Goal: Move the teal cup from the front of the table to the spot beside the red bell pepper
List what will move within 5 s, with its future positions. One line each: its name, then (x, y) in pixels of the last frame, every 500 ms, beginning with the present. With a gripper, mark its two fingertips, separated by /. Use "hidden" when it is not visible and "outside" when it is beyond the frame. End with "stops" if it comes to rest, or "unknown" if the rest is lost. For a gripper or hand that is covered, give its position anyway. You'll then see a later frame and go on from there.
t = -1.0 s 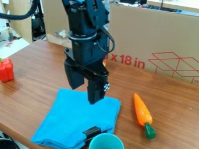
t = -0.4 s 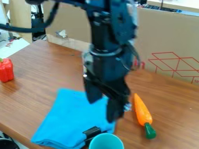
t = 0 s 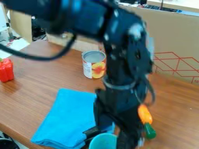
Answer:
teal cup: (106, 147) (106, 147) (106, 147) (106, 147) (110, 135) (118, 107) (82, 83) (34, 60) (20, 61) (22, 71) (25, 75)
black robot gripper: (104, 131)/(125, 148) (103, 147)/(124, 148) outside outside outside (130, 111)/(134, 115) (91, 90)/(95, 94) (43, 64)/(46, 67) (28, 63)/(31, 66) (29, 73)/(33, 76) (31, 77)/(37, 80)

